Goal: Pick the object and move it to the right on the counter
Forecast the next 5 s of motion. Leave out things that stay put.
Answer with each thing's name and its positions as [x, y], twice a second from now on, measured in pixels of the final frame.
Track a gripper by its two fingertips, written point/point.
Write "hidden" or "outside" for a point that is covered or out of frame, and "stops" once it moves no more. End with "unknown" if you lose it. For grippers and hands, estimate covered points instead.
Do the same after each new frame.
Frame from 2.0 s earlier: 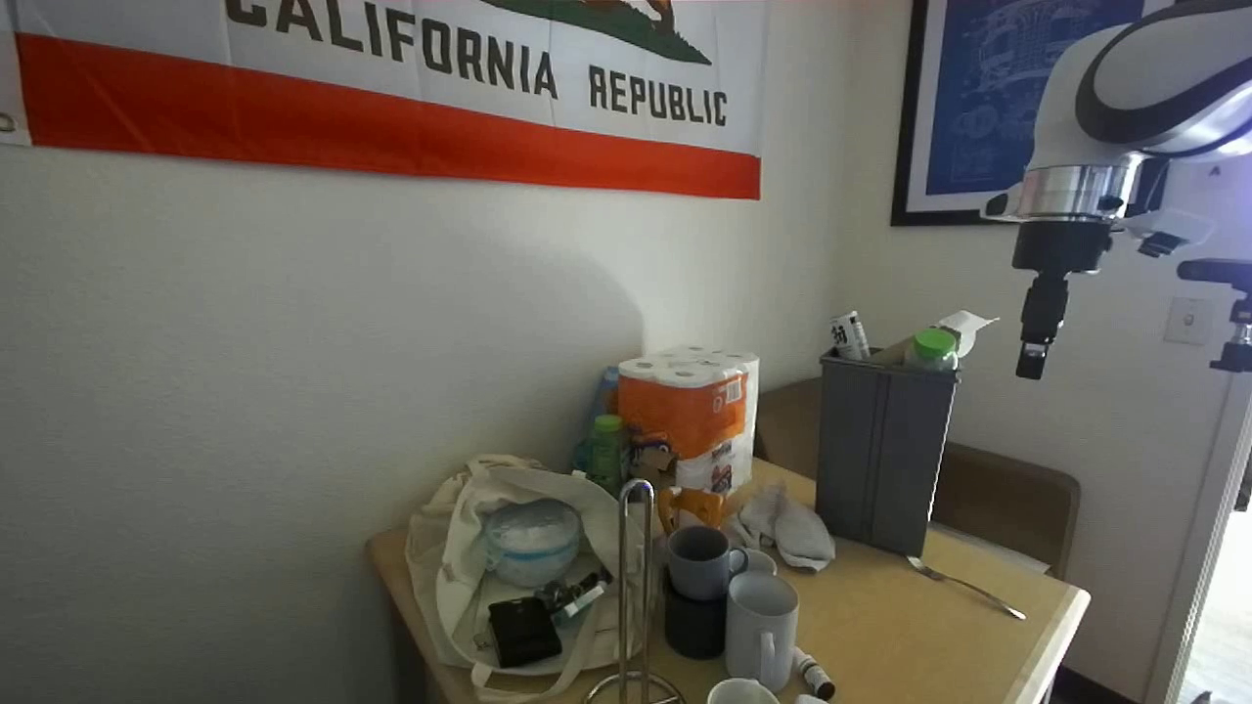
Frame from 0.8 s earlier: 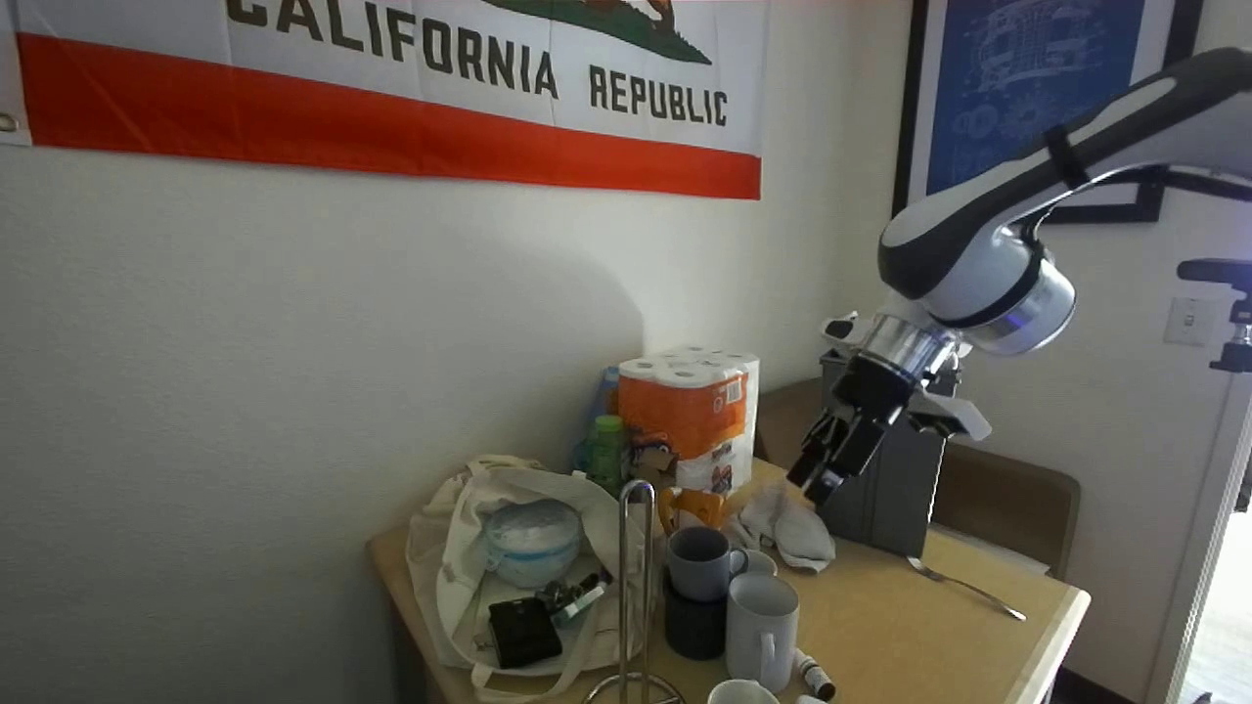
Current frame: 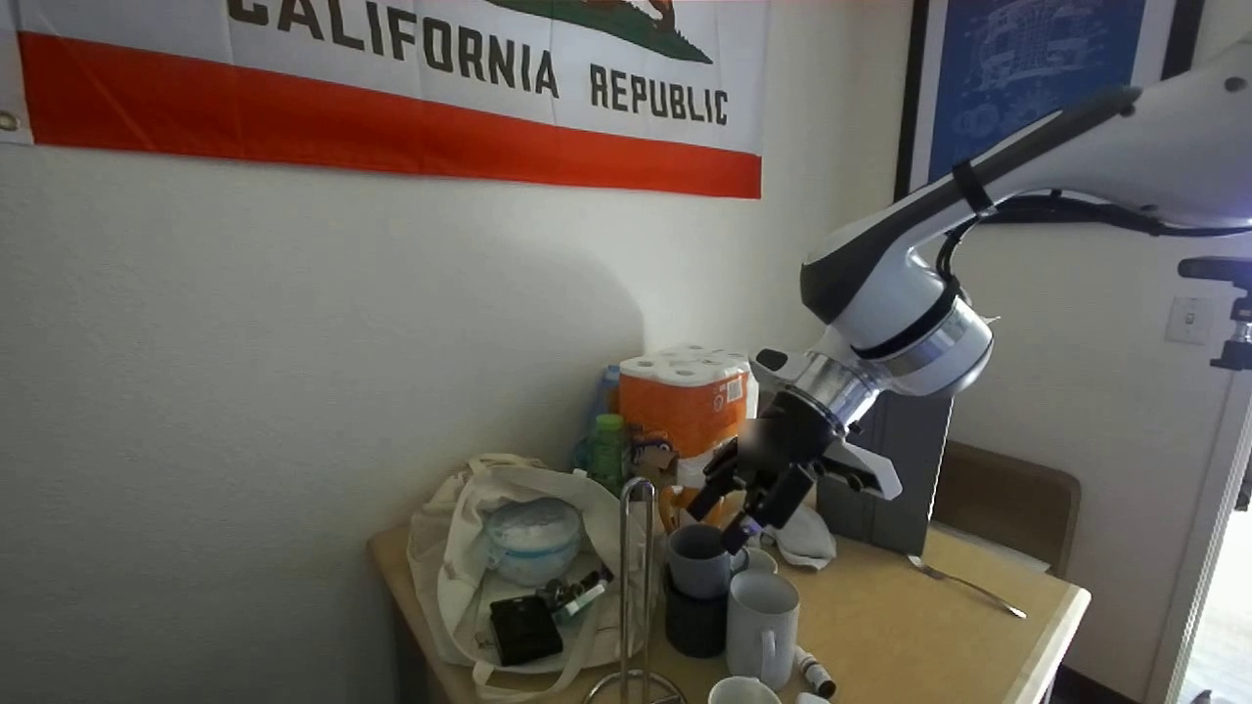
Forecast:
chrome paper towel holder: [636, 610] [636, 610] [636, 610] [637, 610] [639, 610] [635, 603] [621, 582] [609, 558] [628, 493] [655, 408] [714, 366]
gripper: [694, 519]/[724, 550] [671, 506]/[696, 539] [641, 497]/[660, 529] [631, 510]/[643, 535] [632, 532]/[635, 539] [632, 534]/[633, 536] [614, 508]/[614, 510] [597, 462]/[596, 464] [615, 403]/[614, 404] [650, 324]/[648, 324] [710, 292]/[708, 292]

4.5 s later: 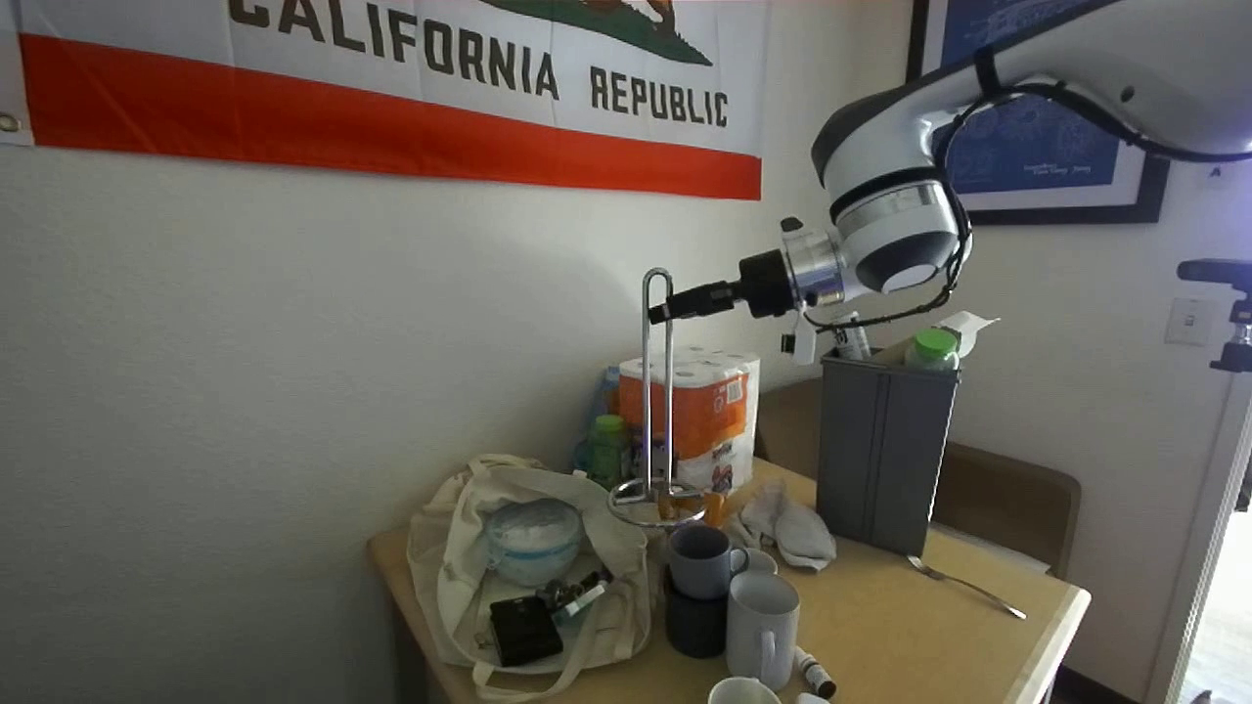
chrome paper towel holder: [657, 403] [721, 368] [824, 405] [872, 459] [874, 499] [865, 537] [856, 559] [850, 557] [844, 556] stops
gripper: [652, 321]/[650, 321] [717, 291]/[715, 291] [820, 331]/[818, 331] [871, 384]/[869, 384] [888, 418]/[886, 419] [869, 457]/[866, 458] [854, 464]/[852, 465] [854, 448]/[838, 459] [872, 428]/[850, 451] [872, 427]/[851, 453] [881, 424]/[859, 450]

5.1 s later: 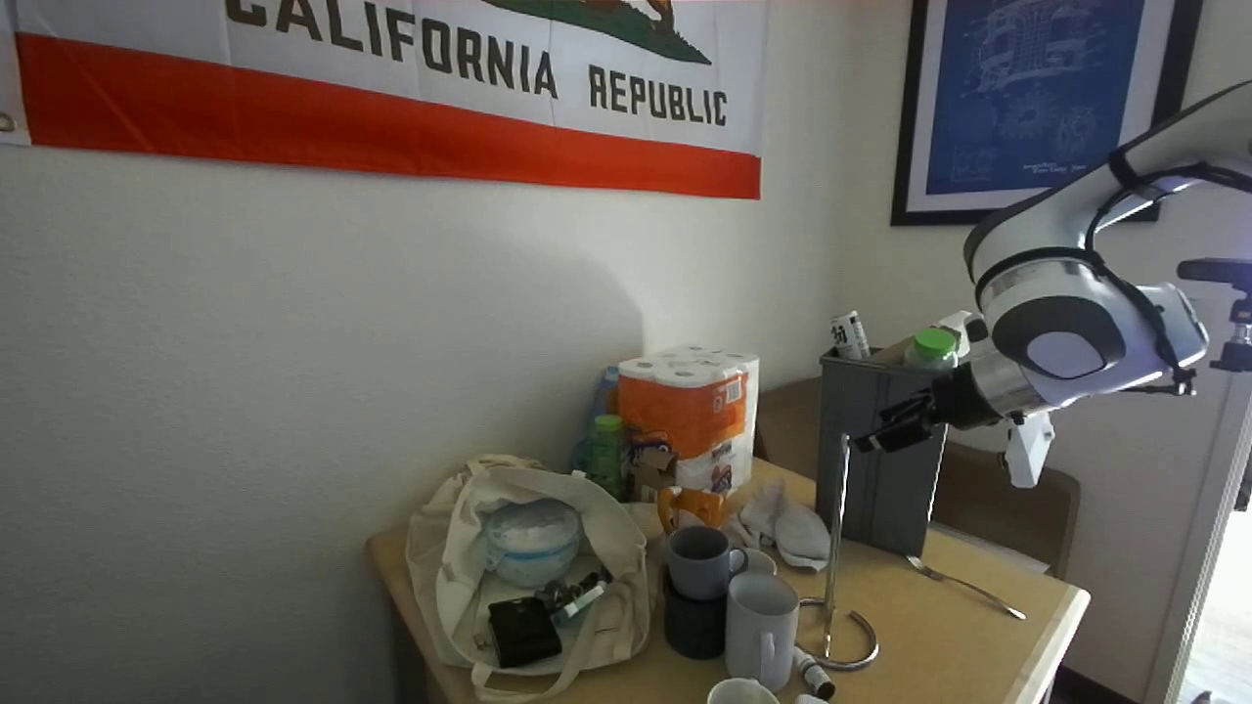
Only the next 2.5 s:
gripper: [885, 423]/[864, 450] [888, 423]/[866, 452] [884, 420]/[865, 454] [906, 411]/[892, 447] [908, 365]/[903, 399] [901, 276]/[900, 300]

